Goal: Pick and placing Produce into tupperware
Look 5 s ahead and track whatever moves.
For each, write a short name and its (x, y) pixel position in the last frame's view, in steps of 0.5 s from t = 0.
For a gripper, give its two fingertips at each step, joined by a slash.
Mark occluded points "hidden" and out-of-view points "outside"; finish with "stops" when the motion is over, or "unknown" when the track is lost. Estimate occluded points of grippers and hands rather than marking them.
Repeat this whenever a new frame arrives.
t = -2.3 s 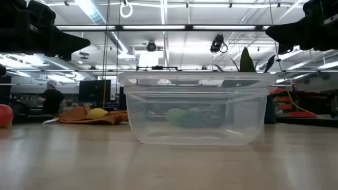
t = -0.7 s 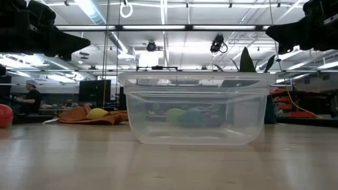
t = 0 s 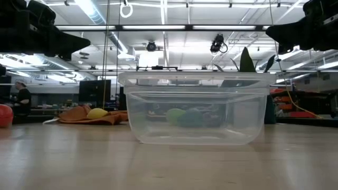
robot's left gripper: (90, 43)/(89, 43) (90, 43)/(89, 43) (90, 43)/(89, 43) (90, 43)/(89, 43) (90, 43)/(90, 43) (90, 43)/(89, 43) (91, 38)/(91, 36) (92, 38)/(92, 37) (92, 33)/(92, 32) (88, 15)/(88, 12) (106, 15)/(107, 14)
robot's right gripper: (267, 31)/(267, 31) (267, 31)/(267, 32) (267, 31)/(267, 32) (267, 31)/(267, 31) (267, 31)/(267, 31) (267, 31)/(267, 31) (267, 31)/(267, 31) (265, 32)/(265, 32) (260, 34)/(260, 34) (257, 40)/(257, 40) (256, 40)/(256, 40)

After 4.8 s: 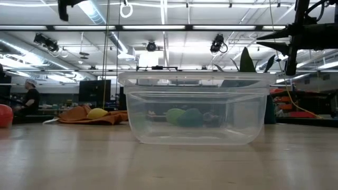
robot's left gripper: outside (113, 43)/(114, 42) (112, 74)/(113, 74) (105, 93)/(107, 93) (102, 96)/(102, 97) (93, 98)/(92, 99) (94, 106)/(90, 110) (96, 114)/(91, 118) (101, 115)/(96, 118) (99, 115)/(95, 118) (98, 111)/(96, 113)

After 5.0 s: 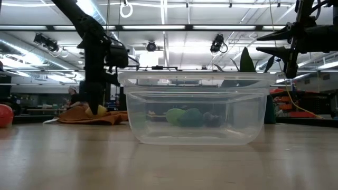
yellow lemon: (96, 111) (130, 76) (155, 48) (173, 30) (184, 28) (193, 34) (195, 28) (190, 55) (182, 90) (171, 96) (174, 104)
robot's left gripper: (98, 111)/(96, 113) (131, 78)/(133, 77) (156, 49)/(160, 43) (174, 32)/(179, 22) (185, 40)/(193, 29) (193, 46)/(202, 31) (197, 32)/(203, 14) (197, 74)/(203, 62) (180, 95)/(190, 86) (169, 99)/(179, 91) (174, 108)/(183, 102)
robot's right gripper: (256, 41)/(256, 47) (256, 41)/(256, 47) (256, 43)/(256, 48) (256, 45)/(256, 50) (257, 47)/(257, 52) (258, 49)/(258, 54) (264, 45)/(263, 52) (278, 37)/(277, 44) (282, 37)/(280, 45) stops

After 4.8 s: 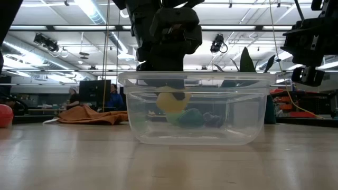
yellow lemon: (173, 100) (176, 110) (178, 113) (183, 115) (187, 117) (184, 117) (175, 119) (170, 120) stops
robot's left gripper: (172, 104)/(181, 98) (175, 114)/(183, 110) (176, 115)/(184, 112) (176, 115)/(185, 112) (177, 113)/(185, 109) (202, 61)/(211, 51) (223, 1)/outside (182, 3)/outside outside outside (97, 31)/(100, 25)

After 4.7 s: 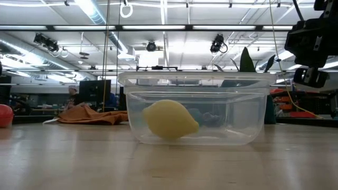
robot's left gripper: outside (77, 57)/(78, 52) (33, 86)/(28, 82) (20, 94)/(10, 92) (36, 96)/(26, 92) (28, 105)/(9, 103) (15, 110)/outside outside outside outside outside
robot's right gripper: (288, 38)/(286, 46) (282, 41)/(281, 48) (278, 43)/(277, 50) (278, 43)/(277, 50) (278, 44)/(277, 51) (275, 45)/(275, 52) (273, 47)/(272, 54) (273, 48)/(272, 55) (272, 52)/(272, 59) stops

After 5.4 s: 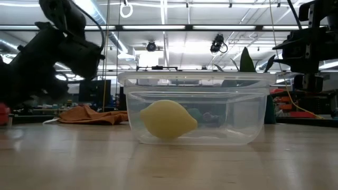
red bell pepper: (1, 113) (63, 80) (139, 32) (182, 1) (214, 1) (219, 22) (194, 49) (177, 66) (173, 70) (172, 72) (177, 90)
robot's left gripper: outside (60, 93)/(55, 86) (144, 44)/(148, 25) (190, 5)/outside (221, 6)/outside (219, 44)/(234, 6) (188, 73)/(205, 44) (175, 82)/(190, 58) (172, 87)/(182, 69) (173, 87)/(179, 72) (183, 99)/(189, 86)
robot's right gripper: (272, 52)/(272, 59) (272, 52)/(272, 58) (275, 50)/(275, 57) (280, 48)/(280, 55) (285, 45)/(284, 52) (289, 43)/(288, 51) (290, 44)/(289, 52) (291, 45)/(289, 53) stops

